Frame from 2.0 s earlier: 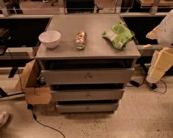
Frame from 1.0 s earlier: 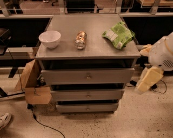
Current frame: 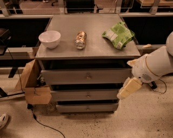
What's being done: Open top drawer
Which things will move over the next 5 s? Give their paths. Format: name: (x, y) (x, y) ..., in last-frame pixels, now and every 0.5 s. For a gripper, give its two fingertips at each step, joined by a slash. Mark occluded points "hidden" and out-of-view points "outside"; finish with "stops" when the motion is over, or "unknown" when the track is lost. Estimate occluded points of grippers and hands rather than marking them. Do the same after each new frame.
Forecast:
robot gripper: (127, 63)/(119, 98) (117, 60)/(109, 93) (107, 57)/(100, 88) (104, 59)/(95, 87) (101, 62)/(91, 86) (98, 62)/(89, 84) (97, 63)/(88, 84) (96, 69)/(91, 79) (95, 72)/(92, 78) (94, 73)/(93, 79) (94, 73)/(93, 79)

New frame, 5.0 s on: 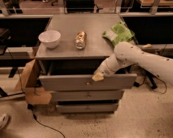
grey top drawer: (88, 75) (88, 76) (88, 76) (88, 77) (88, 78) (88, 79) stops
robot gripper: (94, 73)/(93, 79) (95, 74)/(92, 85) (100, 72)/(98, 97) (101, 74)/(99, 95) (100, 78)/(100, 89) (101, 79)/(101, 86) (101, 80)/(101, 87) (101, 81)/(102, 88) (103, 81)/(104, 92) (106, 80)/(107, 97) (106, 75)/(109, 102)

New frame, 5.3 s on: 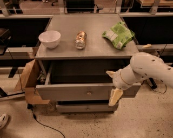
grey top drawer: (88, 80) (88, 80) (88, 80) (89, 81) (89, 82) (89, 83) (89, 84) (89, 84) stops
robot gripper: (106, 72)/(111, 105) (106, 76)/(109, 103) (106, 81)/(107, 101) (107, 83)/(108, 99) (108, 86)/(108, 96) (108, 87)/(108, 98) (109, 89)/(109, 100) (109, 90)/(110, 101) (111, 89)/(113, 109) (110, 88)/(114, 112) (110, 90)/(115, 112)

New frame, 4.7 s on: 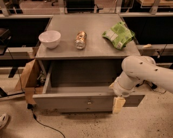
grey top drawer: (89, 85) (89, 86) (89, 88) (89, 89) (89, 89) (89, 90) (89, 90) (89, 90) (89, 90) (89, 91) (89, 93)
robot gripper: (109, 87)/(115, 113) (111, 91)/(115, 111) (112, 95)/(115, 109) (113, 97)/(115, 109) (113, 98)/(116, 109) (114, 99)/(118, 114) (114, 95)/(123, 121) (114, 92)/(125, 123) (118, 95)/(130, 129) (119, 100)/(127, 129) (120, 107)/(123, 122)

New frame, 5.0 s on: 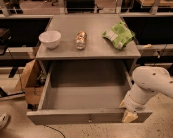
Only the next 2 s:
grey top drawer: (89, 93) (89, 95) (89, 96) stops
robot gripper: (120, 107)/(123, 122) (121, 110)/(124, 123) (121, 111)/(125, 126) (121, 112)/(126, 128) (121, 113)/(127, 131)

